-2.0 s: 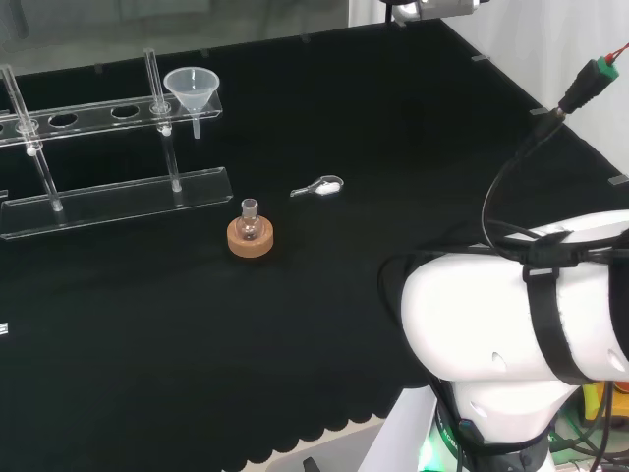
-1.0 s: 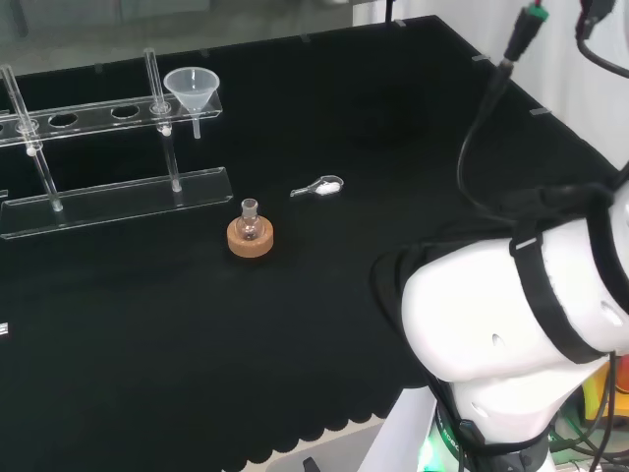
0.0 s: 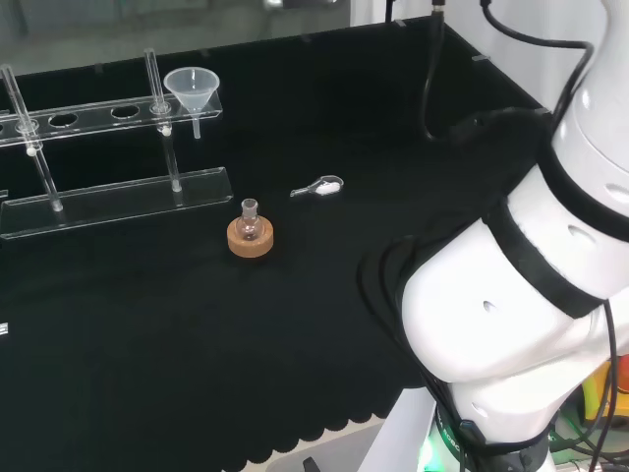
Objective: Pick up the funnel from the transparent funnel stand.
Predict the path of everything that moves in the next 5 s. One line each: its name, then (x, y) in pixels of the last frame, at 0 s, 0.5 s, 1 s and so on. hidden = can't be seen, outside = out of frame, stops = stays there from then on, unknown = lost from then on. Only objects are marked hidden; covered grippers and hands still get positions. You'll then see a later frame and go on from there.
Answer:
robot's hand: outside outside outside (146, 20) (150, 16) (149, 20) (147, 39) (148, 56) (150, 69) (154, 71) (161, 65)

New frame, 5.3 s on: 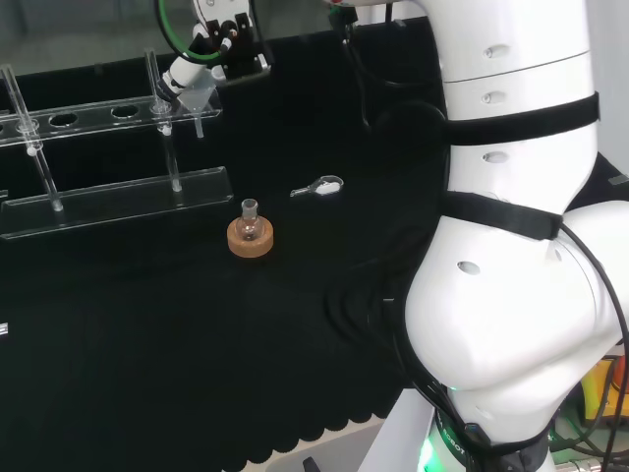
robot's hand: (177, 75) (184, 81) (188, 88) (174, 72) (165, 71) (159, 73) (154, 73) (157, 79) (160, 76) (162, 77) (180, 88)

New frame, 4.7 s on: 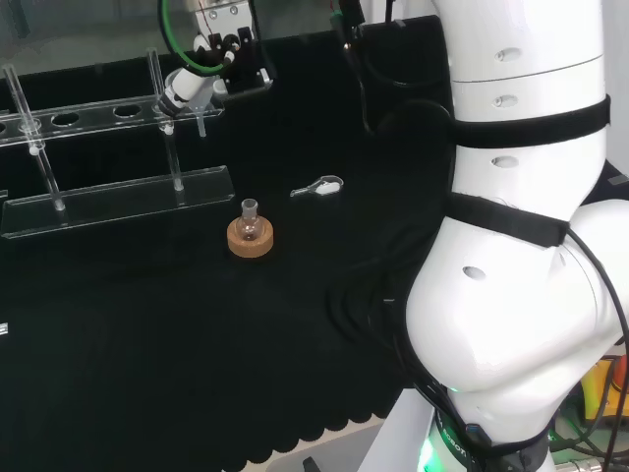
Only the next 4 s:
translucent plastic funnel: (195, 93) (195, 93) (195, 93) (195, 95) (195, 94) (195, 88) (196, 72) (197, 55) (196, 44)
robot's hand: (177, 87) (181, 91) (170, 85) (173, 85) (180, 87) (186, 90) (190, 73) (191, 57) (192, 46)

